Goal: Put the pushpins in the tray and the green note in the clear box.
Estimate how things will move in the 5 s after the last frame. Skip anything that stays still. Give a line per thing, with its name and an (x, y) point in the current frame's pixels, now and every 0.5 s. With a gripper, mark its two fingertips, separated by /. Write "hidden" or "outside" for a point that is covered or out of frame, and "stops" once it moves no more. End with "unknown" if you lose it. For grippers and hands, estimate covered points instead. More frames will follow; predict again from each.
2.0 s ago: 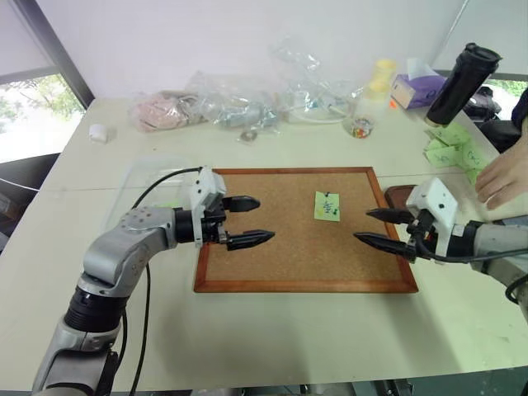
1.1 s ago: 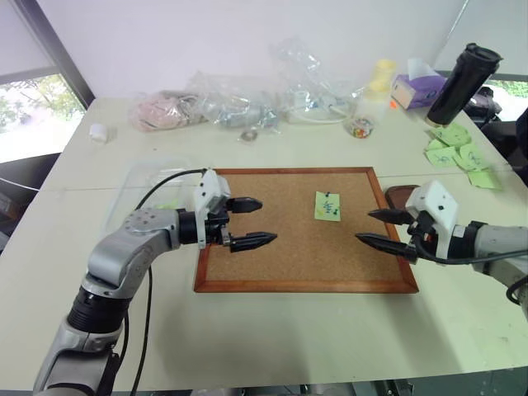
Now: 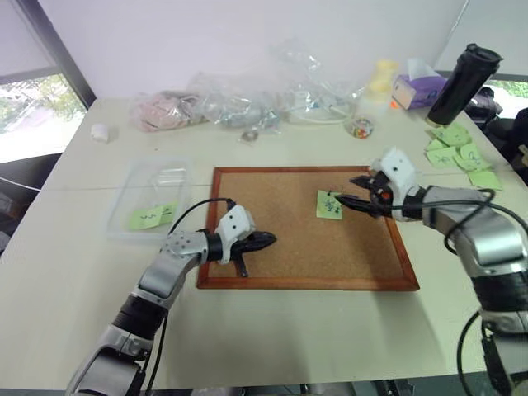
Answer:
blue pushpin: (329, 193) (328, 192) (326, 192) (325, 189) (341, 177) (396, 181) (410, 197) (421, 202) stops
right gripper: (334, 196)/(349, 181) (324, 198)/(339, 185) (322, 196)/(334, 186) (323, 189)/(326, 187) (340, 178)/(342, 176) (395, 181)/(397, 179) (408, 198)/(411, 195) (384, 205)/(413, 193) (338, 207)/(364, 193) (330, 210)/(344, 202) (330, 211)/(333, 208)

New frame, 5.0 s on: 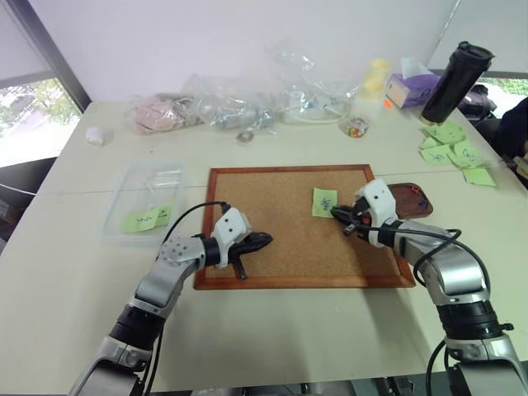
green pushpin: (332, 209) (332, 209) (332, 207) (394, 188) (411, 197) stops
right gripper: (330, 211)/(333, 208) (329, 210)/(332, 207) (330, 208)/(333, 205) (392, 189)/(394, 186) (409, 198)/(412, 196) (406, 200)/(408, 197) (395, 199)/(414, 191) (317, 196)/(334, 183) (304, 216)/(319, 202) (310, 214)/(319, 208) (313, 208)/(318, 204)

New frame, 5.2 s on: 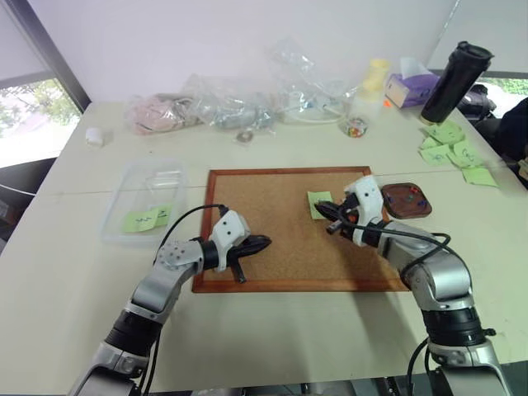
green pushpin: (411, 199) (411, 199) hidden hidden hidden hidden hidden (420, 193) stops
yellow pushpin: (316, 205) (335, 196) (406, 190) (412, 196) (410, 198) (401, 197) (392, 196) hidden (394, 196) stops
right gripper: (314, 206)/(317, 203) (333, 197)/(336, 194) (405, 191)/(407, 189) (410, 197)/(413, 194) (408, 199)/(411, 196) (401, 199)/(410, 195) (379, 197)/(396, 192) (328, 200)/(343, 193) (317, 204)/(339, 195) (312, 208)/(337, 196) (312, 211)/(327, 201)

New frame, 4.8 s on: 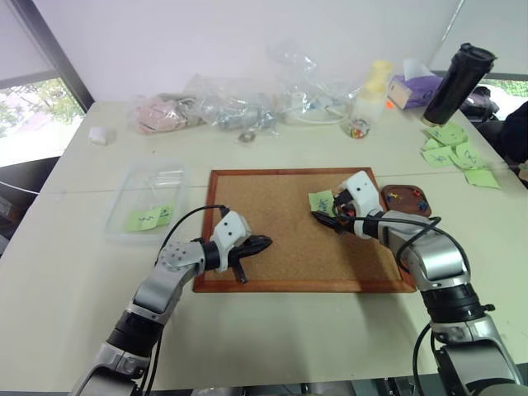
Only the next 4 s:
green note: (323, 205) (317, 206) (312, 213) (304, 216) (298, 220) (284, 216) (225, 192) (166, 168) (140, 174)
left gripper: (272, 242)/(270, 239) (272, 242)/(270, 239) (257, 209)/(255, 205) (273, 213)/(271, 208) (286, 220)/(286, 212) (283, 218)/(282, 214) (225, 196)/(223, 194) (167, 175)/(164, 173) (139, 177)/(136, 175)
right gripper: (311, 212)/(333, 197) (314, 210)/(318, 206) (310, 214)/(314, 211) (302, 218)/(305, 215) (296, 223)/(300, 219) (293, 225)/(297, 220) (291, 217)/(295, 213) (290, 209)/(292, 206) (290, 204)/(291, 200)

